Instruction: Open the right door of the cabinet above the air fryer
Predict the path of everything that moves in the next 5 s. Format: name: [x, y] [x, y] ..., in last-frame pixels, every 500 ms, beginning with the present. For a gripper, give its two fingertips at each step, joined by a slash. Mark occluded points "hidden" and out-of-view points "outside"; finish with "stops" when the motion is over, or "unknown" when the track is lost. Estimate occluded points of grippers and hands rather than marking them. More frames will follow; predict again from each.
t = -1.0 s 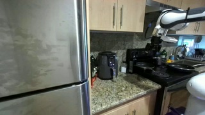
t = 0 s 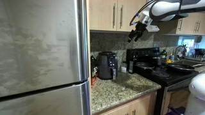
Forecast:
light wood cabinet door: [131, 15] [131, 15] [131, 15] [131, 15] [131, 15] [131, 15] [132, 15] [132, 15] [133, 15] [135, 15] [137, 15]
gripper: [135, 41]/[129, 42] [135, 26]/[127, 25] [133, 24]/[126, 23] [128, 18]/[121, 16] [127, 22]/[120, 21] [125, 21]/[121, 20] [122, 21]/[121, 20] [123, 20]/[121, 20] [128, 18]/[127, 18] [129, 18]/[128, 18] [138, 17]/[136, 17]

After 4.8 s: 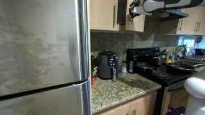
light wood cabinet door: [136, 15] [139, 15] [142, 15] [149, 15] [152, 15] [152, 15] [152, 15] [154, 15] [157, 15] [160, 15] [161, 15]
gripper: [133, 18]/[131, 17] [141, 16]/[140, 16] [144, 16]/[142, 16] [166, 3]/[164, 2] [174, 13]/[172, 13] [171, 31]/[169, 30] [140, 16]/[139, 15] [137, 2]/[135, 2] outside outside [176, 16]/[172, 15]

